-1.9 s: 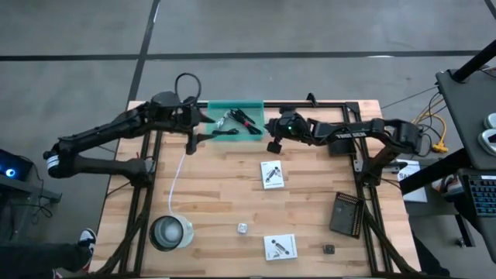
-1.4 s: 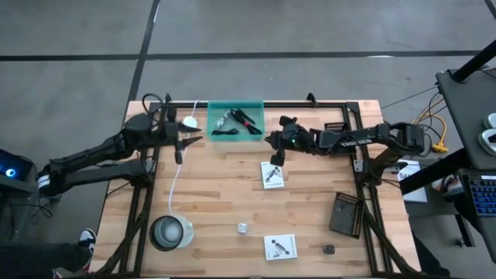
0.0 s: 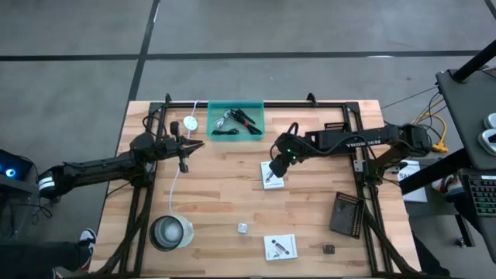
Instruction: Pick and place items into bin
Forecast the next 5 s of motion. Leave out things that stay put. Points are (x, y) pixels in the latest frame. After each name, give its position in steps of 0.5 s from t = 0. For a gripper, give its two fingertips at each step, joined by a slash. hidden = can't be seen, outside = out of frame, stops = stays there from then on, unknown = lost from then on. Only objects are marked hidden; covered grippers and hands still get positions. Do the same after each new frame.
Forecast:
small white product box: (272, 174) (272, 174) (272, 174) (272, 175) (273, 178) (279, 179) (298, 167) (321, 152) (335, 143) (344, 138) (343, 139)
robot's right gripper: (274, 162)/(278, 158) (279, 167)/(287, 163) (275, 170)/(283, 167) (276, 174)/(284, 171) (279, 177)/(282, 175) (284, 177)/(284, 177) (307, 160)/(307, 159) (331, 144)/(331, 144) (347, 134)/(347, 134) (353, 130)/(353, 130) (351, 130)/(351, 130)

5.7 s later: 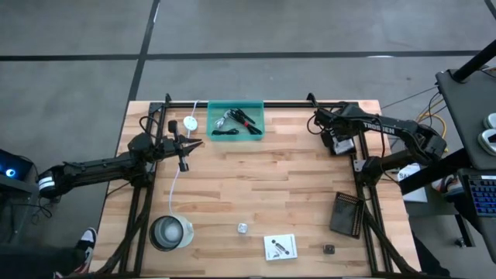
robot's right gripper: (345, 135)/(347, 134) (338, 136)/(346, 133) (303, 155)/(308, 150) (289, 202)/(289, 196) (279, 222)/(280, 215) (270, 240)/(270, 231) (264, 252)/(265, 238) (263, 253)/(264, 241) (262, 252)/(262, 239) (264, 262)/(263, 250) (275, 270)/(274, 261)

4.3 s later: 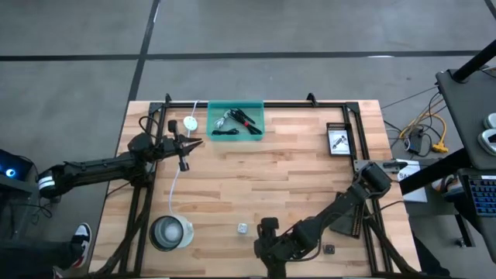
small white product box: hidden hidden hidden (280, 246) (280, 246) (279, 245) (279, 244) (282, 220) (289, 186) (305, 155) (329, 135)
robot's right gripper: (260, 255)/(259, 243) (277, 271)/(275, 262) (272, 267)/(271, 256) (274, 265)/(273, 254) (278, 266)/(277, 258) (280, 263)/(279, 256) (279, 258)/(279, 258) (279, 230)/(279, 230) (275, 191)/(275, 191) (290, 153)/(290, 153) (313, 130)/(313, 130)

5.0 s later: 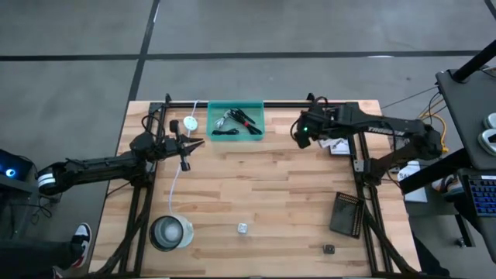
small white product box: (329, 135) (332, 132) (334, 128) (337, 126) (340, 130) (343, 136) (341, 137) stops
robot's right gripper: (313, 130)/(313, 130) (316, 125)/(316, 125) (317, 121)/(317, 121) (322, 117)/(322, 117) (331, 130)/(331, 130) (332, 133)/(332, 133) (333, 133)/(333, 133) (330, 135)/(334, 135) (313, 141)/(318, 139) (285, 170)/(287, 166) (270, 196)/(272, 185)

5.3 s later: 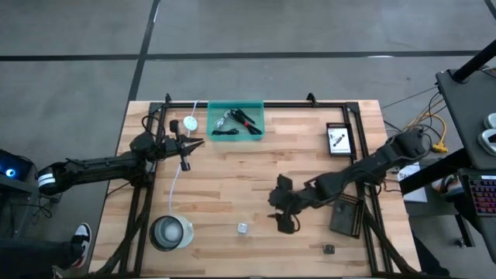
robot's right gripper: (268, 215)/(268, 202) (271, 237)/(270, 224) (279, 249)/(279, 236) (289, 249)/(288, 236) (301, 257)/(297, 244) (305, 263)/(302, 249) (311, 268)/(309, 255) (323, 261)/(322, 243) (320, 256)/(320, 239) (324, 257)/(324, 240) (328, 256)/(327, 241)

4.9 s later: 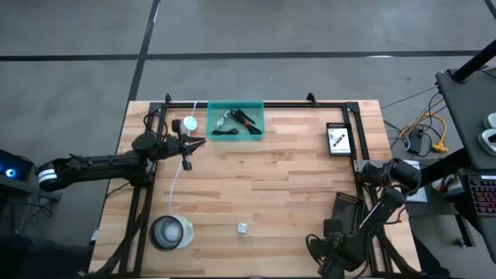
robot's right gripper: (327, 256)/(327, 240) (329, 255)/(328, 243) (330, 254)/(330, 246) (333, 251)/(334, 243) (343, 232)/(344, 224) (346, 226)/(348, 218) (330, 226)/(332, 214) (290, 224)/(293, 212) (257, 229)/(261, 211) (241, 234)/(245, 216) (238, 235)/(241, 218)

